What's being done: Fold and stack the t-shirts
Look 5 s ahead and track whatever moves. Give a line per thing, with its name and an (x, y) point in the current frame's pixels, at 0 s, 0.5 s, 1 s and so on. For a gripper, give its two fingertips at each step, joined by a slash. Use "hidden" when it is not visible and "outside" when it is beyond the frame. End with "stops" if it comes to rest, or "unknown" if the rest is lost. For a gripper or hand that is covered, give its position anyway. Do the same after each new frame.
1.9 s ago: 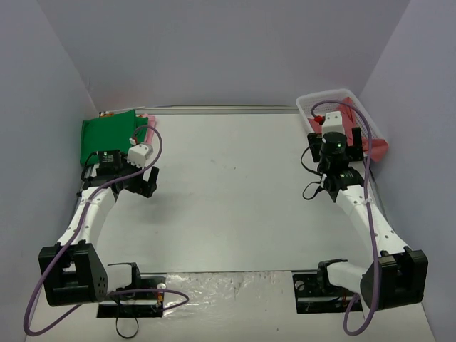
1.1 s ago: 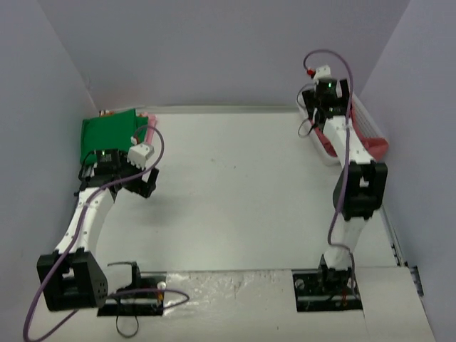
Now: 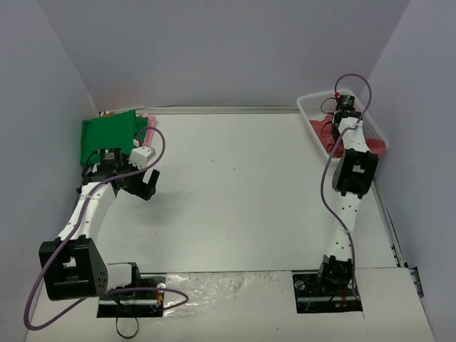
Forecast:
red t-shirt: (345, 137) (330, 135) (264, 125) (230, 162) (224, 179) (224, 179) (224, 179) (224, 179) (224, 179) (228, 179) (241, 183)
white plastic basket: (343, 125) (338, 128) (330, 128) (328, 128) (328, 128) (331, 127) stops
robot's right gripper: (339, 137)/(342, 137) (323, 131)/(326, 131) (277, 86)/(284, 82) (277, 129)/(299, 113) (281, 155)/(283, 154) (295, 145)/(299, 143) (269, 163)/(279, 153) (239, 195)/(243, 181) (232, 204)/(234, 190) (235, 196)/(235, 194) (273, 161)/(274, 160)

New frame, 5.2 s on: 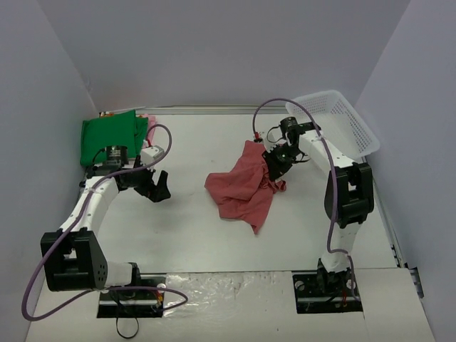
red t-shirt: (247, 185) (248, 185) (252, 184) (256, 181) (248, 170) (202, 143) (229, 186) (238, 190) stops
robot's left gripper: (154, 184)/(170, 195) (208, 207)/(215, 227) (211, 195)/(220, 217) (229, 196)/(237, 217) (207, 179)/(208, 182) (173, 118)/(175, 122) (177, 144)/(179, 147) (197, 148)/(208, 167) (181, 124)/(199, 146) (143, 143)/(166, 157) (137, 152)/(161, 164)
robot's right gripper: (271, 179)/(272, 178) (276, 176)/(277, 175) (281, 175)/(282, 174) (282, 177)/(284, 175) (283, 171)/(285, 170) (285, 143)/(286, 141) (287, 159)/(288, 157) (267, 152)/(275, 145) (275, 149)/(284, 139) (249, 190)/(254, 179) (240, 208)/(243, 198)

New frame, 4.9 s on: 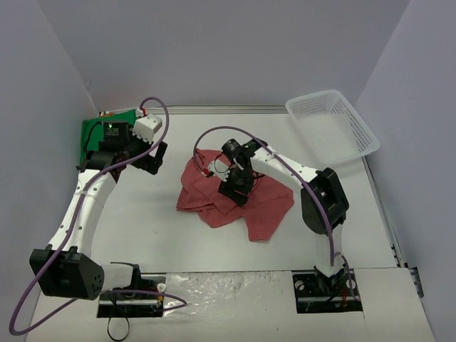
red t-shirt: (239, 190) (239, 190) (239, 190) (239, 185) (239, 180) stops
robot's left gripper: (138, 150)/(162, 162) (138, 155)/(162, 167) (139, 156)/(163, 168) (141, 158)/(164, 169) (149, 167)/(169, 181) (151, 167)/(170, 181) (159, 173)/(176, 188) (203, 186)/(214, 207) (218, 183)/(230, 202) (224, 192)/(236, 210) (225, 189)/(237, 207)
robot's right gripper: (240, 205)/(244, 194) (240, 208)/(242, 200) (240, 192)/(241, 191) (253, 127)/(254, 125) (256, 115)/(257, 113) (262, 93)/(264, 92) (264, 93)/(265, 91) (265, 104)/(266, 103) (268, 105)/(269, 103) (269, 106)/(270, 105) (271, 107)/(272, 106)

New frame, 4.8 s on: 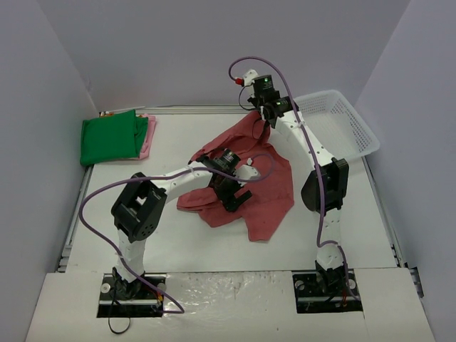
red t-shirt: (239, 178) (239, 178) (239, 179) (239, 180) (239, 180) (241, 181) (241, 179) (237, 174) (244, 146) (243, 136) (231, 161)
robot's left gripper: (224, 192)/(235, 211) (225, 182)/(239, 200) (231, 191)/(249, 201) (227, 201)/(246, 208) (225, 195)/(245, 202) (225, 197)/(244, 205) (233, 201)/(234, 201) (214, 174)/(215, 174) (135, 96)/(137, 97) (95, 116)/(98, 117) (118, 103)/(120, 103)
robot's right gripper: (271, 107)/(272, 106) (271, 107)/(272, 106) (271, 110)/(273, 109) (272, 113)/(273, 111) (272, 114)/(273, 112) (272, 117)/(273, 115) (272, 117)/(273, 116) (271, 119)/(273, 118) (314, 75)/(316, 75) (394, 83)/(398, 82) (341, 74)/(343, 74)

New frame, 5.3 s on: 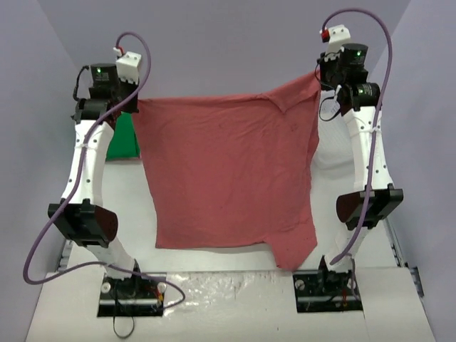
red t-shirt: (229, 171) (242, 89) (239, 173) (239, 186) (239, 186) (239, 186) (238, 179) (234, 169) (233, 166) stops
robot's left gripper: (133, 100)/(135, 101) (100, 85)/(103, 85) (130, 176)/(144, 199) (147, 148)/(161, 162) (180, 162)/(181, 162) (184, 165)/(185, 165) (183, 158)/(184, 158) (176, 140)/(177, 140) (176, 132)/(178, 133) (146, 131)/(155, 137) (127, 176)/(136, 181)
robot's right gripper: (324, 74)/(326, 74) (367, 55)/(370, 54) (330, 162)/(360, 151) (322, 122)/(325, 121) (279, 152)/(280, 151) (276, 157)/(277, 156) (276, 149)/(277, 148) (273, 132)/(274, 131) (267, 122)/(269, 121) (286, 103)/(287, 102) (280, 140)/(282, 139)

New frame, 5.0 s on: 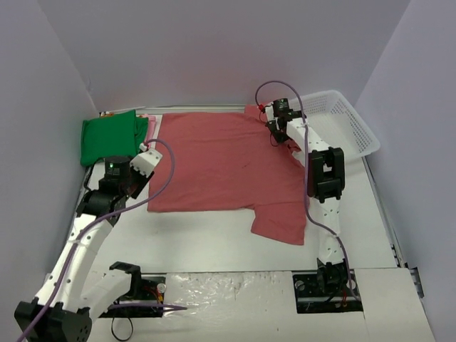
white plastic basket: (332, 127) (335, 126) (338, 126) (341, 125) stops
robot's left gripper: (129, 176)/(137, 181) (117, 189)/(127, 193) (116, 190)/(126, 195) (114, 194)/(125, 199) (115, 194)/(127, 199) (124, 184)/(137, 197) (148, 201)/(154, 220) (152, 203)/(155, 219) (156, 206)/(156, 207) (158, 188)/(159, 189) (162, 188)/(162, 189)
robot's right gripper: (281, 141)/(282, 141) (285, 131)/(286, 131) (292, 126)/(293, 126) (301, 122)/(302, 122) (306, 122)/(307, 122) (284, 135)/(292, 129) (300, 177)/(313, 170) (309, 174)/(324, 169) (310, 178)/(324, 171) (296, 216)/(302, 206) (299, 237)/(299, 230)

